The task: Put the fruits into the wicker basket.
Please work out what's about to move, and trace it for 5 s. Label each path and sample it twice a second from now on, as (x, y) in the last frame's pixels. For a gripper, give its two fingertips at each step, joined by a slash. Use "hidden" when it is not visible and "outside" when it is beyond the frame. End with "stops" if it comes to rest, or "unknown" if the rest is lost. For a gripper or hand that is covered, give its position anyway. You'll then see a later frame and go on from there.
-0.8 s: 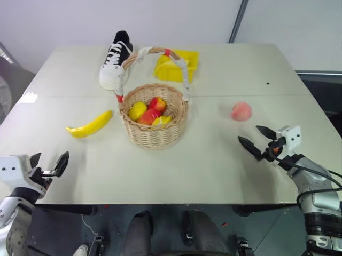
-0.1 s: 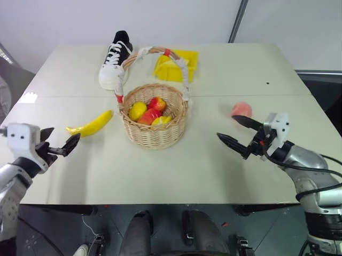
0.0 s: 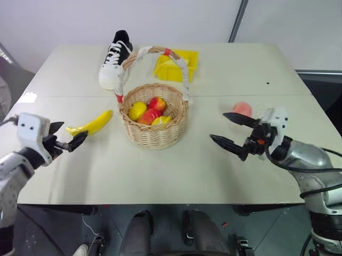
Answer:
yellow banana: (91, 126) (90, 125) (85, 126) (84, 126) (84, 125) (83, 127) (95, 125) (137, 106) (151, 105) (149, 107) (147, 107)
left gripper: (64, 122)/(88, 131) (81, 121)/(99, 132) (80, 123)/(92, 131) (66, 121)/(82, 127) (74, 122)/(92, 128) (82, 122)/(91, 126) (90, 122)/(98, 127) (133, 102)/(141, 108) (151, 95)/(165, 105) (148, 113)/(159, 130) (149, 116)/(159, 136)
right gripper: (209, 134)/(222, 114) (185, 142)/(196, 114) (175, 143)/(184, 112) (173, 139)/(182, 108) (173, 139)/(182, 108) (172, 139)/(182, 108) (176, 136)/(186, 105) (180, 133)/(191, 102) (182, 131)/(194, 102) (211, 106)/(227, 99) (224, 107)/(238, 100)

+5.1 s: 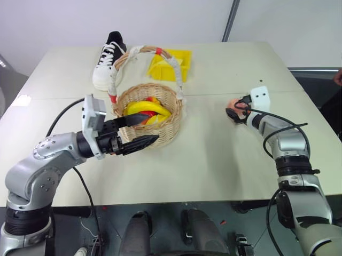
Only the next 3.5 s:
yellow banana: (147, 107) (144, 108) (144, 108) (144, 108) (143, 108) (162, 108) (205, 98) (247, 88)
pink peach: (237, 108) (197, 108) (167, 106) (161, 105) (164, 105) (184, 104) (227, 100) (270, 96)
wicker basket: (148, 107) (146, 108) (147, 107) (146, 107) (146, 107) (166, 106) (212, 96) (258, 87)
left gripper: (150, 116)/(159, 136) (119, 114)/(132, 130) (105, 113)/(120, 127) (108, 112)/(122, 125) (111, 112)/(125, 125) (113, 113)/(127, 126) (114, 114)/(128, 126) (115, 116)/(129, 127)
right gripper: (226, 109)/(239, 100) (190, 113)/(203, 97) (157, 109)/(174, 92) (160, 102)/(179, 88) (173, 92)/(184, 86) (194, 90)/(202, 87) (237, 99)/(251, 96) (279, 108)/(300, 105)

